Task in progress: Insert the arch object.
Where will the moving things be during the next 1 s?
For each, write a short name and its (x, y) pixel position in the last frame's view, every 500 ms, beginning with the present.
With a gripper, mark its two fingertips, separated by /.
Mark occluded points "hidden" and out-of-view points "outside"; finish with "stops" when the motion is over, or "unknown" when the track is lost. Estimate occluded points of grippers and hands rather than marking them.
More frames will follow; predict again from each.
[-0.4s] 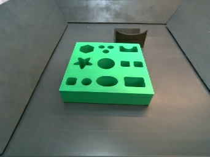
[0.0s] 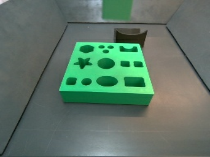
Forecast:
green arch block: (117, 3) (127, 20) (132, 30)
robot gripper: outside (114, 16)/(140, 18) (121, 28)/(144, 29)

